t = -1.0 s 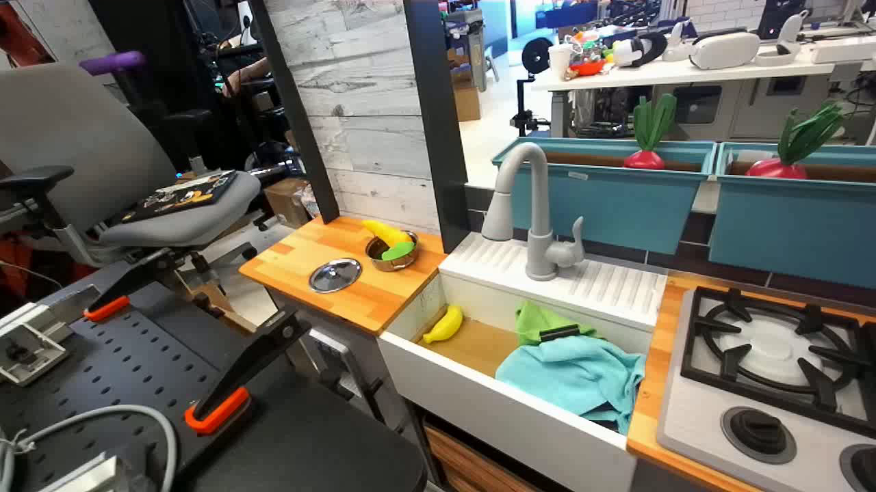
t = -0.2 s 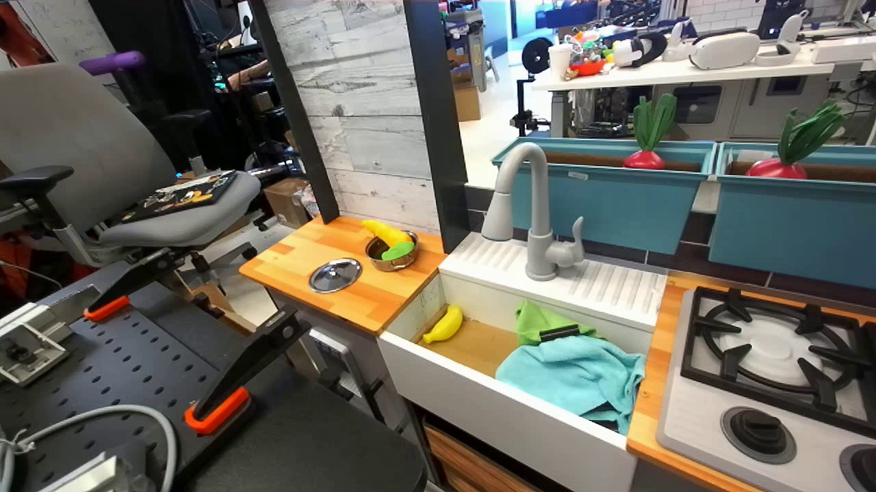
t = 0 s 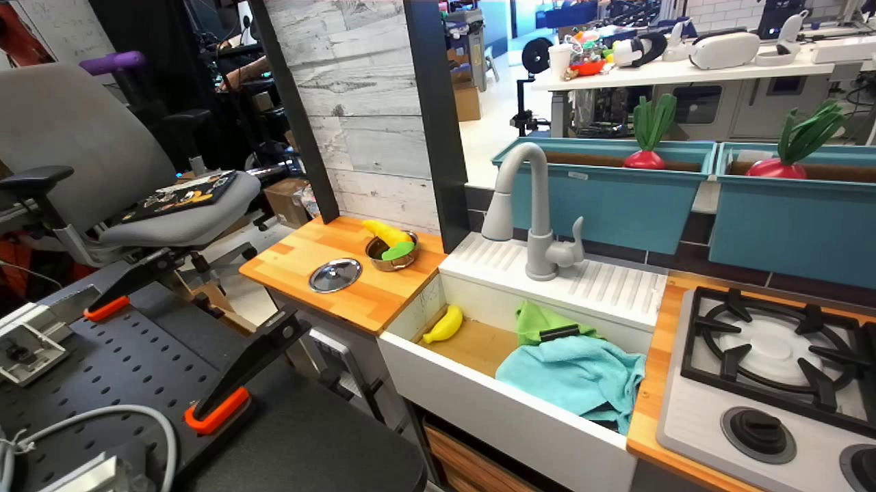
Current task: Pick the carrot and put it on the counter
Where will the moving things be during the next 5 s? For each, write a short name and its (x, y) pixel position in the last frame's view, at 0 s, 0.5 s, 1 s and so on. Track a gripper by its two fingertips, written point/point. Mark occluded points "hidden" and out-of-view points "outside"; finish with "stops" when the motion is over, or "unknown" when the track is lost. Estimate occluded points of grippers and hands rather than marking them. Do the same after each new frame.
gripper: outside outside (175, 31)/outside (216, 108)/(219, 66) (215, 122)/(223, 78) (256, 182)/(279, 136) (317, 211)/(341, 170) (361, 228)/(384, 191) (370, 244)/(391, 209) (379, 246)/(397, 212) (385, 245)/(395, 225)

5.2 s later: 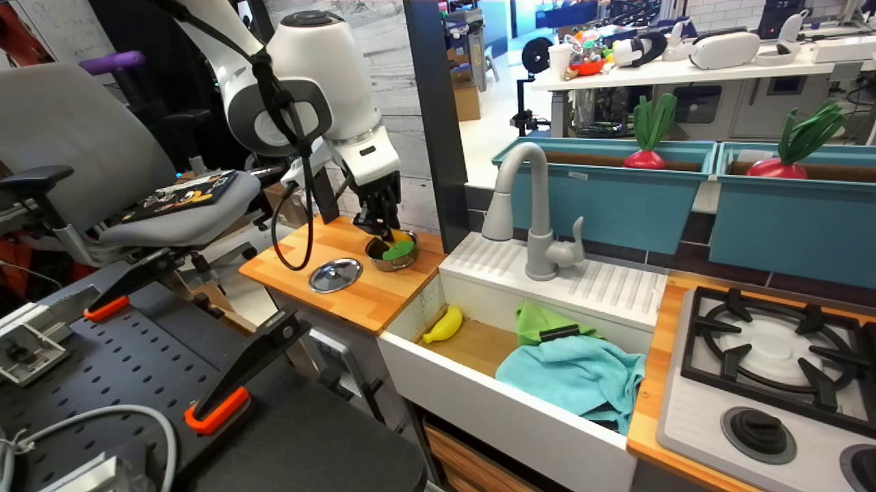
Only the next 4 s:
plush carrot with green leaves: (389, 241) (384, 240) (362, 227) (328, 211) (309, 234) (308, 246) stops
gripper: (388, 241)/(394, 228) (390, 233)/(390, 232) (365, 216)/(365, 215) (329, 200)/(330, 200) (310, 224)/(310, 223) (301, 259)/(303, 253) (301, 259)/(306, 237) (268, 231)/(270, 203) (254, 220)/(255, 191)

